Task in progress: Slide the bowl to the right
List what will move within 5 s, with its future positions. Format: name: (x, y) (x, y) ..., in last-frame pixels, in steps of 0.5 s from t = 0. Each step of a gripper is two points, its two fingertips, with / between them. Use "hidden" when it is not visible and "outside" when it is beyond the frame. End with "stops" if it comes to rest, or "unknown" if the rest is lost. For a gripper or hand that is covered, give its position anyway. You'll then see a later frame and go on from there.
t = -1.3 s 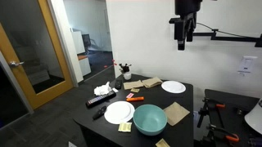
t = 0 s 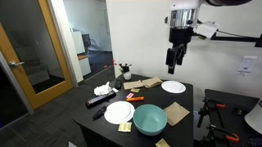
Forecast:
teal bowl: (150, 120) (150, 120) (150, 120) (150, 120) (150, 120) (150, 120) (150, 120) (149, 120) (147, 120) (147, 115) (149, 105)
gripper: (178, 66)/(170, 73) (170, 84)/(163, 92) (165, 94)/(159, 103) (163, 99)/(157, 107) (163, 99)/(157, 108) (158, 103)/(152, 112) (157, 107)/(151, 116) (155, 113)/(153, 117) (153, 113)/(152, 114) (151, 107)/(150, 108) (154, 96)/(154, 97)

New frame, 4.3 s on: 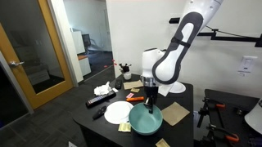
teal bowl: (146, 119) (148, 110) (150, 100) (153, 93) (157, 91) (160, 90) stops
gripper: (151, 111)/(151, 112) (153, 101)/(152, 102) (156, 92)/(156, 93) (160, 89)/(160, 90) (164, 87)/(163, 88) (167, 85)/(166, 86) (170, 83)/(166, 87) (168, 76)/(163, 82) (166, 69)/(161, 74) (166, 63)/(164, 68) (169, 59)/(168, 63)

